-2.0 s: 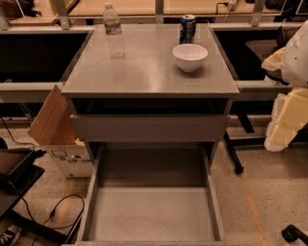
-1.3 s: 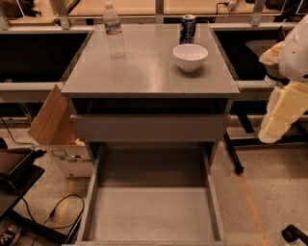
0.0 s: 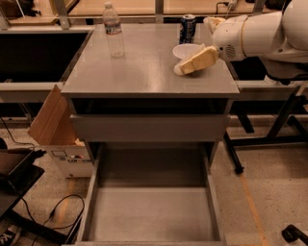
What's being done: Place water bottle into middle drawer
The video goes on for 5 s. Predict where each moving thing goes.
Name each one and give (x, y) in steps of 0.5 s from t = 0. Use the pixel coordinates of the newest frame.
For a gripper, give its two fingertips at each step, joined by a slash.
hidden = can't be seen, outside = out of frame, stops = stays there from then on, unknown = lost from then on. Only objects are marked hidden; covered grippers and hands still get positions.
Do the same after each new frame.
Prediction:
clear plastic water bottle: (114, 32) (114, 32) (114, 32) (114, 32) (114, 32) (114, 32) (114, 32) (110, 32) (108, 32) (108, 32) (108, 26)
robot gripper with yellow fingers: (178, 71)/(205, 21) (166, 60)/(195, 16) (147, 45)/(181, 10) (125, 32)/(163, 5) (112, 30)/(151, 6) (102, 30)/(142, 9) (92, 29)/(132, 10) (92, 26)/(117, 14) (93, 24)/(112, 16) (94, 23)/(111, 16) (94, 17)/(112, 9)

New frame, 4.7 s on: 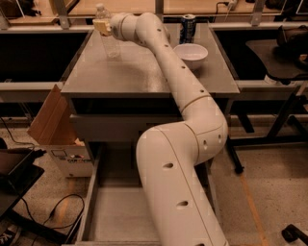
clear plastic water bottle: (108, 32) (108, 23) (121, 11) (134, 1) (130, 19) (130, 53) (142, 105) (142, 112) (141, 135) (139, 148) (136, 161)
robot gripper with yellow fingers: (94, 23)/(111, 16) (94, 14)/(113, 6) outside outside outside (110, 39)/(143, 29) (126, 95)/(150, 84) (126, 104)/(149, 91) (127, 129)/(146, 116) (126, 143)/(143, 129) (125, 157)/(141, 143)

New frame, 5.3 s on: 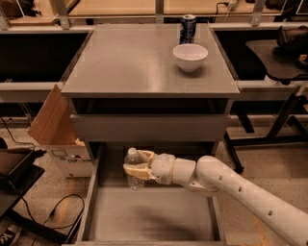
clear plastic water bottle: (135, 170) (130, 175) (125, 181) (125, 184) (123, 189) (122, 192) (121, 192) (120, 198) (120, 200) stops
robot gripper with yellow fingers: (124, 167)/(139, 152) (121, 175)/(133, 159) (117, 183)/(126, 166) (118, 187)/(125, 169) (116, 191)/(122, 173) (115, 194)/(119, 176) (114, 195)/(118, 176) (116, 203)/(114, 177) (117, 207)/(114, 173) (120, 210)/(117, 167) (125, 207)/(121, 159)

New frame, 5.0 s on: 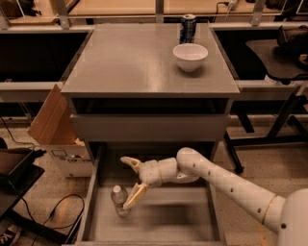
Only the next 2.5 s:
robot gripper with yellow fingers: (125, 207)/(121, 159) (143, 205)/(133, 152) (149, 202)/(136, 146) (152, 199)/(137, 142) (158, 197)/(143, 138) (181, 189)/(162, 120)

